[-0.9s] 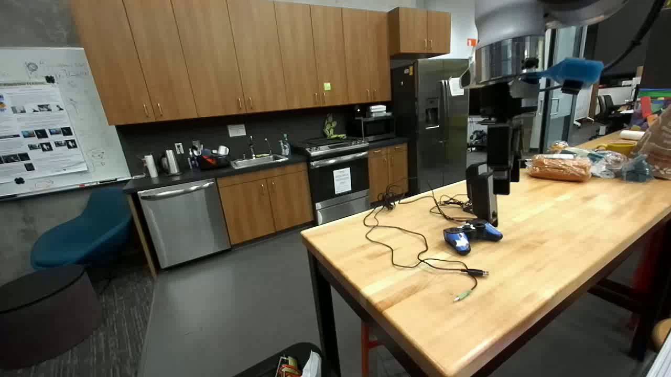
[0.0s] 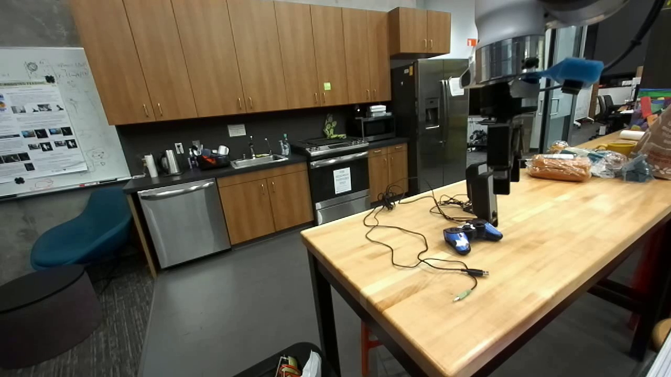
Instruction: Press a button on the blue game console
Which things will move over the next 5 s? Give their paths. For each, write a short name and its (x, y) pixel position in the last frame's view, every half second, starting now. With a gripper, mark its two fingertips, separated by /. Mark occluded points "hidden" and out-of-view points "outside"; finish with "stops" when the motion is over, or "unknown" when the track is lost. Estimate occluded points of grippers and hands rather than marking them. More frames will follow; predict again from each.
gripper: (511, 184)/(502, 195) (511, 184)/(502, 196) (499, 183)/(489, 198) (496, 178)/(486, 191) (490, 182)/(486, 186) (473, 189)/(473, 189) (471, 195)/(471, 195) (474, 195)/(469, 197) (475, 194)/(468, 197) (477, 198)/(462, 204) (463, 212)/(462, 213)

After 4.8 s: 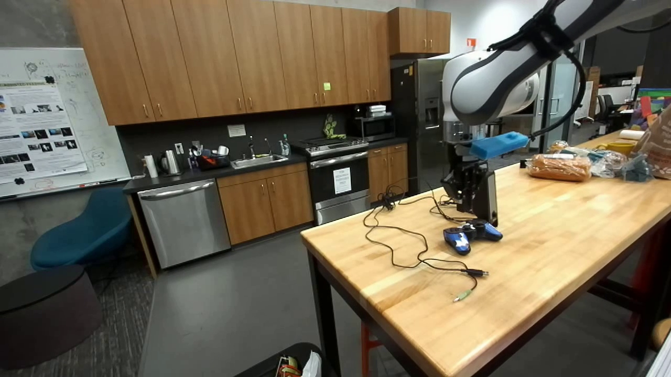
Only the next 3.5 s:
gripper: (469, 209)/(461, 212) (462, 215)/(461, 215) (465, 220)/(465, 220) (467, 225)/(467, 225) (468, 227)/(467, 227) (460, 212)/(460, 212) (465, 205)/(465, 205) (473, 194)/(463, 199)

